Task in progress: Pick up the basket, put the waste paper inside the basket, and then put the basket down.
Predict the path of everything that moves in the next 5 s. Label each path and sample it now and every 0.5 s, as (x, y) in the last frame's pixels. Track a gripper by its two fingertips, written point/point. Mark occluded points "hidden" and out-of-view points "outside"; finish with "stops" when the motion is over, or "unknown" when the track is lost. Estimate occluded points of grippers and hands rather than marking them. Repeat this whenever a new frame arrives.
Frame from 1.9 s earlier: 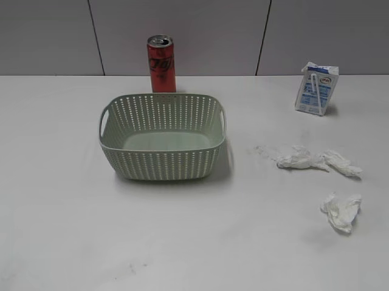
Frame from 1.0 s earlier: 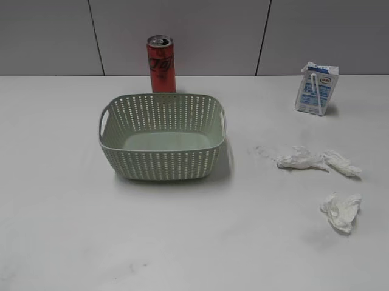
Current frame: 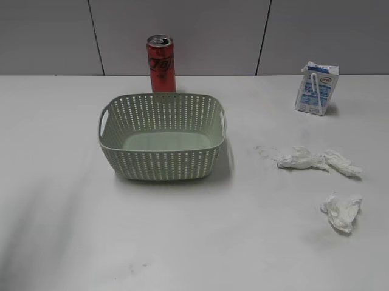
green perforated plastic basket: (162, 137) (162, 137) (162, 137) (152, 126) (142, 115) (137, 114) (136, 119) (135, 125) (134, 130) (133, 135) (132, 141)
left gripper: outside (61, 89)/(94, 90) (87, 127)/(115, 129) (82, 118)/(102, 120) (77, 110)/(89, 112) (75, 110)/(83, 112) (74, 115)/(82, 118) (72, 121)/(80, 123) (71, 126)/(79, 129) (70, 132)/(78, 134) (69, 137)/(77, 140)

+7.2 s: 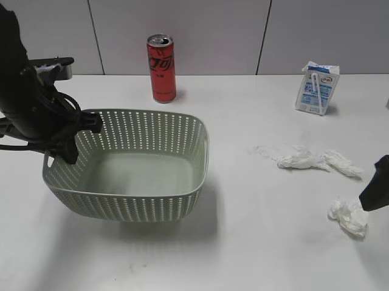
crumpled white tissue wad: (349, 217) (349, 217) (346, 214) (322, 181) (213, 102) (140, 122) (138, 168) stops
small twisted white tissue: (342, 164) (342, 164) (342, 164) (342, 164) (342, 164) (342, 164) (342, 164) (342, 164) (342, 163) (344, 158) (345, 153)
right gripper: (364, 210)/(388, 211) (339, 214)/(375, 213) (328, 215)/(359, 210) (303, 184)/(315, 182) (202, 113)/(208, 115) (133, 117)/(150, 120) (176, 144)/(204, 143) (259, 144)/(291, 140) (330, 144)/(363, 138) (334, 147)/(358, 142) (338, 150)/(353, 146)

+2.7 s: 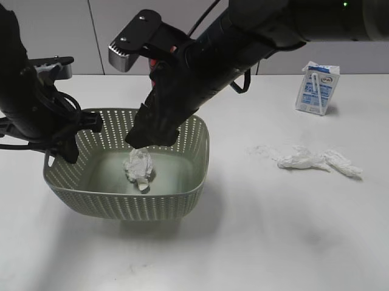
crumpled white tissue wad: (139, 168) (138, 169) (138, 169) (138, 169) (138, 168) (138, 168) (139, 167) (139, 168) (155, 167) (160, 167) (160, 168)
small twisted white tissue: (342, 164) (342, 164) (342, 164) (343, 161) (344, 156) (346, 151) (283, 103) (158, 110) (99, 169) (91, 186) (91, 186)
right gripper: (129, 144)/(156, 145) (213, 144)/(242, 142) (296, 143)/(329, 139) (332, 145)/(361, 140) (336, 148)/(356, 144) (339, 151)/(351, 147) (279, 110)/(286, 108) (148, 118)/(157, 116) (117, 132)/(136, 130) (173, 145)/(200, 142) (245, 160)/(278, 157)

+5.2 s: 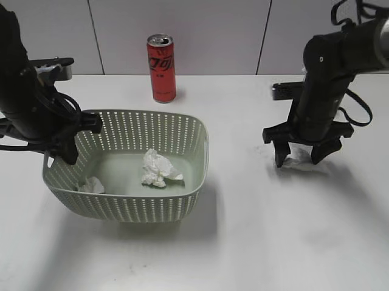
green perforated plastic basket: (126, 165) (125, 166) (125, 167) (125, 167) (126, 165) (131, 163) (143, 158) (155, 153) (162, 150) stops
crumpled white tissue wad: (160, 169) (160, 170) (160, 171) (162, 170) (165, 167) (167, 162) (175, 158) (184, 153) (189, 150) stops
small twisted white tissue: (91, 187) (90, 188) (89, 189) (90, 189) (91, 187) (95, 185) (108, 179) (121, 174) (129, 169) stops
long crumpled white tissue: (301, 159) (300, 161) (262, 129) (183, 111) (141, 187) (139, 202) (147, 193) (156, 185) (161, 179) stops
left gripper: (64, 162)/(72, 164) (63, 163)/(72, 166) (63, 164)/(71, 167) (63, 163)/(72, 166) (64, 162)/(72, 165) (69, 161)/(77, 163) (82, 157)/(91, 160) (96, 154)/(104, 157) (100, 152)/(116, 154) (75, 128)/(111, 126) outside
right gripper: (279, 167)/(315, 164) (285, 167)/(306, 164) (252, 133)/(262, 130) (169, 108)/(183, 103) (137, 152)/(160, 140) (155, 129)/(176, 115) outside outside outside outside outside

